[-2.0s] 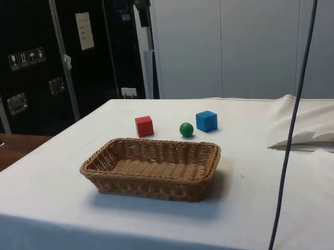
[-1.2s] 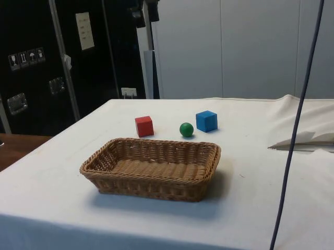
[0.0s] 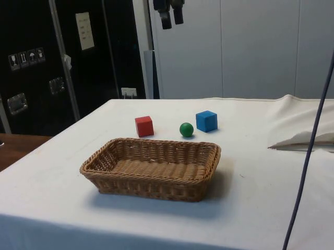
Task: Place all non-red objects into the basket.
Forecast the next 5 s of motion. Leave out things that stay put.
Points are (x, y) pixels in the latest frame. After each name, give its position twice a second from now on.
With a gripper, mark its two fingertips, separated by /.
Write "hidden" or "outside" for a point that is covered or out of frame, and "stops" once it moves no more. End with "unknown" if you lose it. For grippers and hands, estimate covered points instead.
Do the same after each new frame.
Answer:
black robot gripper: (167, 27)/(179, 21) (177, 30)/(189, 26) (179, 43)/(193, 37) (181, 56)/(197, 49) (183, 68)/(201, 60) (187, 76)/(205, 68) (191, 85)/(210, 76) (194, 93)/(214, 84) (197, 102)/(218, 93) (198, 107)/(219, 99) (199, 111)/(220, 103)

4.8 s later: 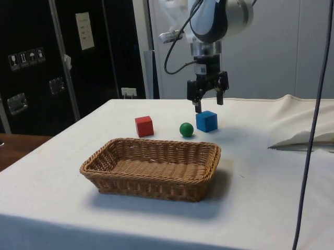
blue cube: (207, 121) (207, 121) (207, 121) (207, 121) (207, 121) (207, 121) (207, 121) (208, 120) (205, 108) (200, 95) (195, 83)
black robot gripper: (198, 110)/(220, 102) (199, 112)/(220, 105) (199, 113)/(221, 106) (199, 116)/(221, 109) (199, 119)/(222, 112) (196, 120)/(219, 113) (199, 122)/(217, 117) (201, 122)/(215, 116) (198, 110)/(212, 103) (193, 97)/(207, 91) (189, 84)/(202, 79)

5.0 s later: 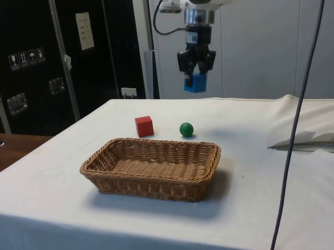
blue cube: (195, 83) (189, 80) (184, 78) (177, 76) (167, 76) (160, 82) (154, 95) (147, 112) (144, 129) (140, 147) (136, 163)
black robot gripper: (189, 84)/(202, 79) (183, 82)/(197, 76) (177, 79)/(191, 73) (170, 78)/(184, 71) (161, 79)/(175, 72) (153, 85)/(168, 77) (148, 99)/(161, 90) (141, 117)/(155, 107) (137, 134)/(151, 123) (133, 152)/(147, 141) (127, 167)/(147, 151)

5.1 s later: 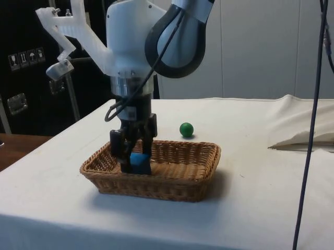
black robot gripper: (126, 170)/(147, 153) (125, 156)/(148, 140) (128, 139)/(152, 125) (135, 124)/(159, 112) (148, 122)/(170, 111) (157, 120)/(178, 109) (165, 120)/(185, 110) (173, 119)/(192, 110) (175, 125)/(193, 115) (179, 122)/(195, 112) (180, 128)/(197, 117)

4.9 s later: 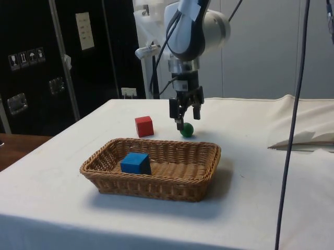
green ball: (186, 130) (188, 129) (190, 128) (189, 120) (185, 105) (178, 98) (171, 95) (165, 94) (162, 96) (162, 109) (161, 129)
black robot gripper: (180, 128)/(197, 117) (183, 130)/(196, 121) (186, 131)/(195, 125) (185, 124)/(192, 117) (181, 109)/(189, 103) (174, 102)/(182, 95) (167, 99)/(175, 92) (161, 97)/(169, 91) (158, 99)/(166, 92) (158, 112)/(166, 104) (157, 134)/(165, 124)

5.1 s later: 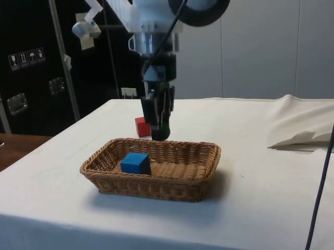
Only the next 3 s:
green ball: (161, 132) (166, 155) (171, 170) (168, 174) (165, 177) stops
black robot gripper: (157, 136)/(165, 127) (163, 161)/(170, 151) (164, 171)/(173, 157) (155, 155)/(167, 142) (147, 140)/(160, 127) (146, 124)/(159, 113) (147, 109)/(159, 100)

